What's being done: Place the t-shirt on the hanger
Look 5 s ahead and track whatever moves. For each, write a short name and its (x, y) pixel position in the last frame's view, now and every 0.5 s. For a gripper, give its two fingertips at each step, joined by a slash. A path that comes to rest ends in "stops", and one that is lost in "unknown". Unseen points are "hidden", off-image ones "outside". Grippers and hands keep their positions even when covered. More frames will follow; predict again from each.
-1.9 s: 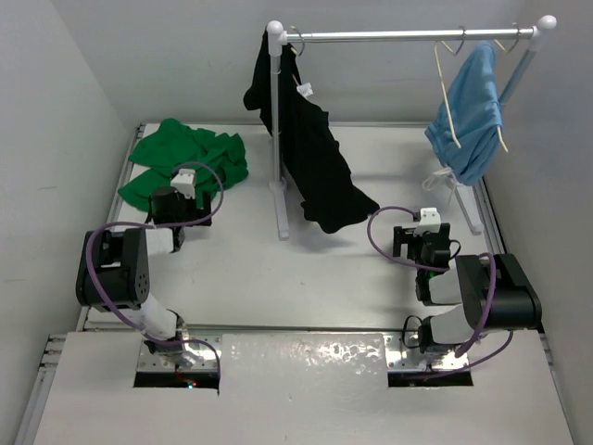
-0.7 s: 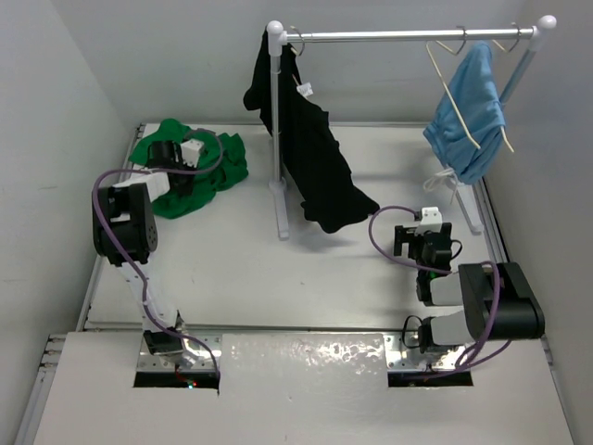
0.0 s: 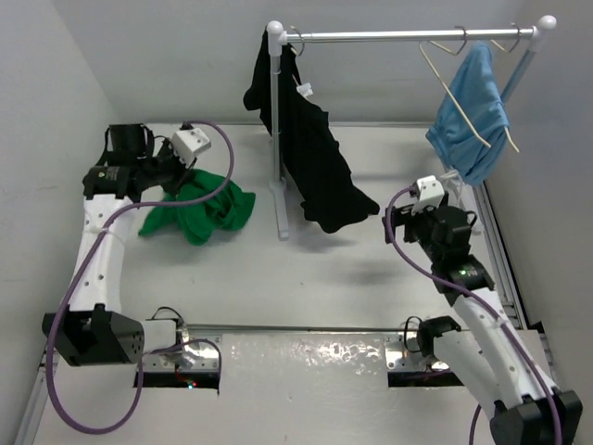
green t-shirt: (200, 204) (215, 233) (228, 257) (228, 257) (227, 251) (233, 233) (247, 229) (237, 235) (238, 235) (238, 233) (237, 227)
robot's left gripper: (192, 173)/(193, 174) (204, 196)/(209, 208) (180, 216)/(197, 236) (194, 234)/(201, 238) (193, 233)/(194, 234) (179, 180)/(180, 181) (194, 207)/(195, 208) (193, 210)/(194, 211) (196, 217)/(197, 218) (190, 212)/(191, 213) (162, 164)/(164, 166)
robot's right gripper: (384, 217)/(419, 207) (365, 193)/(397, 172) (269, 243)/(279, 221) (235, 256)/(247, 242) (253, 241)/(254, 241) (264, 193)/(264, 192) (274, 191)/(275, 189) (263, 217)/(272, 208) (249, 206)/(262, 197) (268, 203)/(268, 203) (272, 189)/(272, 188)

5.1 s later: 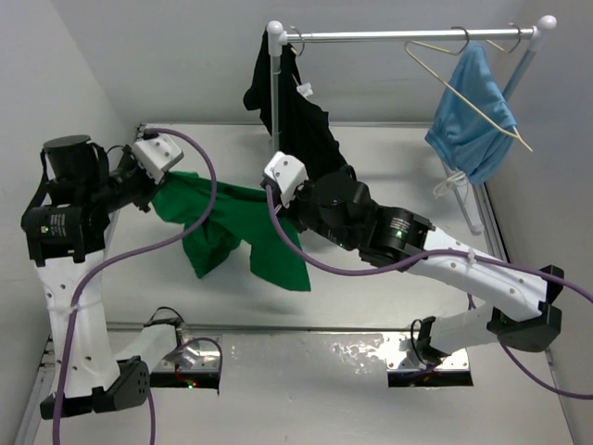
green t-shirt: (237, 225) (244, 249) stops
cream hanger: (461, 77) (461, 78) (461, 78) (460, 78) hidden (458, 79) (456, 80) (455, 81) (461, 79) (456, 102) (430, 127)
robot's left gripper: (169, 172)/(171, 173) (204, 254)/(205, 255) (205, 235)/(213, 246) (214, 237)/(215, 239) (214, 235)/(215, 237) (212, 233)/(213, 235) stops
robot's right gripper: (276, 194)/(276, 193) (277, 241)/(278, 239) (271, 246)/(283, 231) (286, 225)/(299, 203) (412, 74)/(444, 62) (447, 86)/(472, 82) (432, 103)/(449, 98) (439, 105)/(440, 105) (450, 102)/(451, 101) (440, 125)/(441, 124) (408, 155)/(408, 155)

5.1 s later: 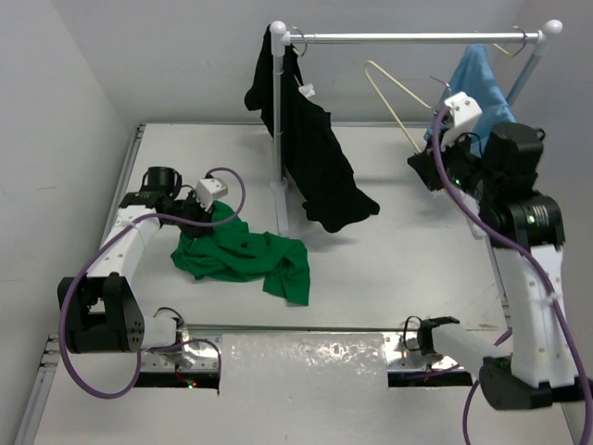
cream hanger: (426, 131) (385, 169) (312, 230) (289, 243) (270, 238) (260, 239) (250, 240) (243, 240) (240, 240) (237, 239) (235, 237)
robot's left gripper: (212, 230)/(213, 231) (211, 225)/(212, 226) (210, 218)/(211, 219) (213, 219)/(214, 220) (214, 227)/(215, 228) (217, 227)/(217, 228) (233, 220)/(234, 221) (227, 221)/(230, 239) (183, 195)/(194, 221) (214, 214)/(218, 244) (219, 236)/(220, 237)
robot's right gripper: (410, 158)/(411, 157) (332, 187)/(332, 187) (318, 253)/(318, 252) (295, 263)/(296, 262) (285, 250)/(285, 249) (284, 246)/(284, 245) (261, 249)/(261, 248) (259, 253)/(259, 253) stops

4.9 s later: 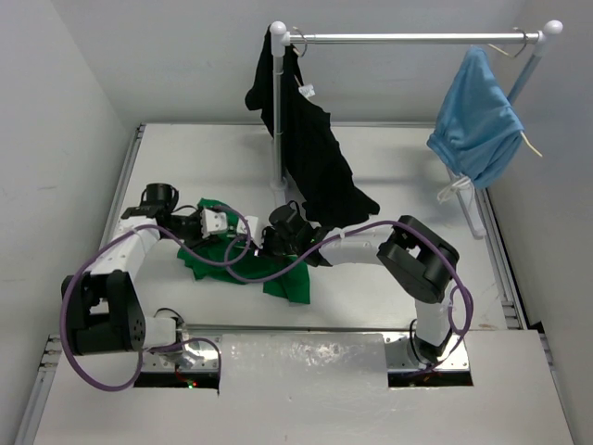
green t-shirt: (244, 254) (243, 254) (227, 257) (230, 256) (232, 257) (238, 259) (239, 260) (239, 260) (239, 260) (239, 260) (246, 257)
cream hanger: (237, 238) (230, 235) (214, 229) (215, 228) (216, 227) (220, 230) (224, 232) (225, 233) stops
robot's left gripper: (220, 232)/(221, 240) (208, 236)/(208, 237) (188, 237)/(189, 238) (193, 238)/(194, 239) (193, 233)/(194, 234) (198, 240)/(199, 241) (203, 242)/(203, 243) stops
robot's right gripper: (256, 254)/(256, 253) (245, 234)/(259, 209) (252, 222)/(269, 207) (240, 248)/(254, 241) (261, 245)/(261, 245) (300, 249)/(301, 249) (268, 238)/(285, 231) (261, 237)/(275, 232) (260, 244)/(276, 238) (259, 247)/(271, 242) (295, 239)/(296, 239)

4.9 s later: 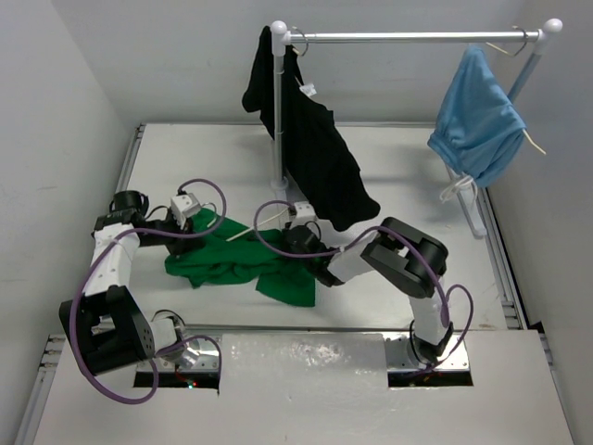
green t-shirt: (241, 258) (257, 254) (256, 255) (255, 254) (253, 256) (253, 258) (253, 258) (261, 258) (267, 258) (271, 259) (275, 258)
cream hanger: (226, 233) (235, 236) (237, 242) (234, 242) (228, 239) (241, 241) (248, 244) (263, 239) (272, 237) (275, 237) (285, 230)
robot's left gripper: (202, 242)/(203, 243) (204, 248)/(205, 249) (203, 255)/(203, 256) (196, 252)/(196, 254) (206, 241)/(206, 242) (217, 242)/(217, 244) (219, 243)/(219, 245) (193, 218)/(198, 247) (197, 221)/(204, 242) (213, 226)/(213, 227) (202, 223)/(202, 224)
robot's right gripper: (282, 239)/(283, 239) (305, 227)/(306, 227) (315, 226)/(316, 226) (307, 218)/(307, 218) (276, 227)/(281, 220) (253, 243)/(260, 210) (229, 231)/(229, 229) (247, 226)/(247, 226) (256, 218)/(256, 217) (259, 219)/(260, 218) (280, 214)/(281, 214)

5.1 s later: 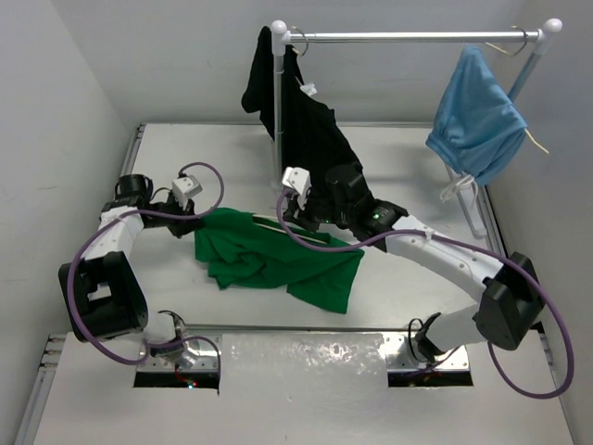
green t-shirt: (276, 258) (279, 259) (280, 260) (281, 260) (283, 260) (278, 265) (278, 265) (278, 265) (278, 266) (283, 271) (297, 273)
cream hanger: (287, 229) (287, 229) (283, 228) (283, 228) (281, 235) (275, 251) (274, 252) (275, 247) (275, 251) (279, 254) (302, 252)
robot's left gripper: (202, 224)/(202, 225) (205, 221)/(213, 235) (233, 195)/(237, 222) (251, 213)/(252, 217) (252, 226)/(252, 228) (250, 240)/(249, 242) (250, 241)/(250, 243) (251, 238)/(251, 240) (254, 236)/(252, 245) (259, 231)/(251, 264) (244, 191)/(255, 221)
robot's right gripper: (283, 215)/(283, 215) (283, 217)/(284, 216) (278, 215)/(278, 214) (277, 215)/(277, 214) (279, 222)/(283, 210) (312, 260)/(323, 226) (325, 286)/(334, 254) (323, 266)/(325, 262) (319, 280)/(319, 279) (323, 289)/(324, 288) (347, 298)/(348, 297)

